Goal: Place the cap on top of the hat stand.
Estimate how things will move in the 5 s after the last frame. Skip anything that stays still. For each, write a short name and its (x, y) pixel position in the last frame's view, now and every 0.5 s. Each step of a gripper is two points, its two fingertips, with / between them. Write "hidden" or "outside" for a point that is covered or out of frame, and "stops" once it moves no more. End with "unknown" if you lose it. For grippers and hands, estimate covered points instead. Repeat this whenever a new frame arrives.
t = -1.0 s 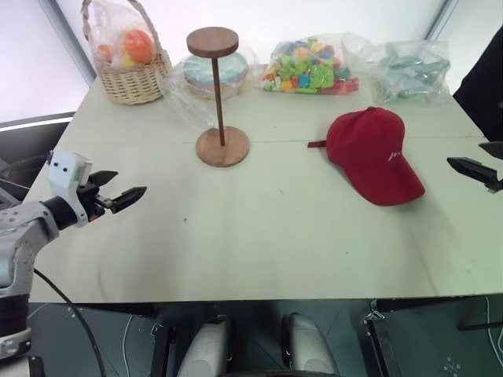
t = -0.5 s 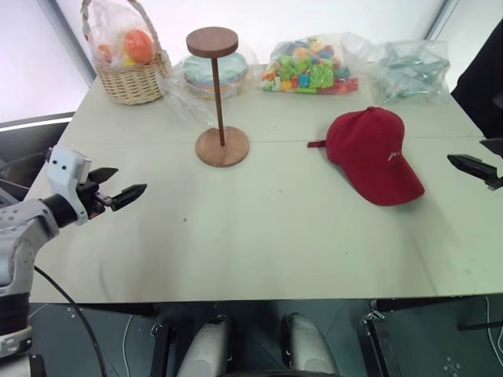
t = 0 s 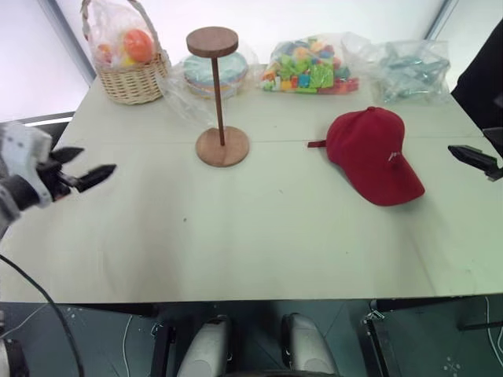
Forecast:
red baseball cap: (372, 155) (372, 155) (367, 152) (361, 150) (352, 152) (342, 153) (328, 146) (324, 146) (319, 147) (316, 130) (322, 44)
left gripper: (116, 165)/(85, 148) (158, 167)/(146, 141) (185, 182)/(176, 156) (202, 190)/(193, 164) (200, 191)/(188, 166) (198, 192)/(185, 167) (198, 192)/(184, 168) (195, 193)/(181, 169) (194, 194)/(180, 170) (188, 189)/(172, 163) (160, 161)/(140, 131)
right gripper: (448, 147)/(482, 130) (442, 141)/(475, 115) (450, 184)/(461, 156) (443, 204)/(439, 179) (407, 198)/(401, 180) (380, 192)/(375, 177) (364, 179)/(367, 176) (358, 178)/(361, 171) (349, 180)/(348, 171) (345, 161)/(344, 157) (358, 79)/(359, 74)

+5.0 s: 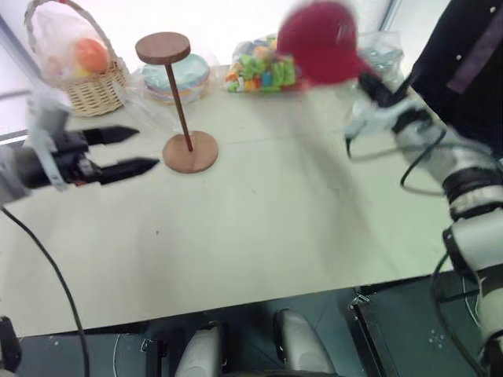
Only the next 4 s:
red baseball cap: (322, 44) hidden (149, 0) (147, 24) (160, 55) (166, 66) (171, 76) (171, 80) (173, 81)
left gripper: (160, 161)/(140, 131) (112, 120)/(87, 90) (103, 119)/(75, 89) (118, 123)/(91, 97) (141, 117)/(120, 91) (147, 121)/(126, 96) (145, 123)/(125, 98) (118, 117)/(95, 92) (110, 115)/(86, 91)
right gripper: (358, 79)/(359, 74) outside outside (196, 49)/(196, 44) (199, 86)/(197, 81) (198, 101)/(197, 96) (192, 121)/(189, 103) (182, 141)/(178, 97) (172, 151)/(169, 96)

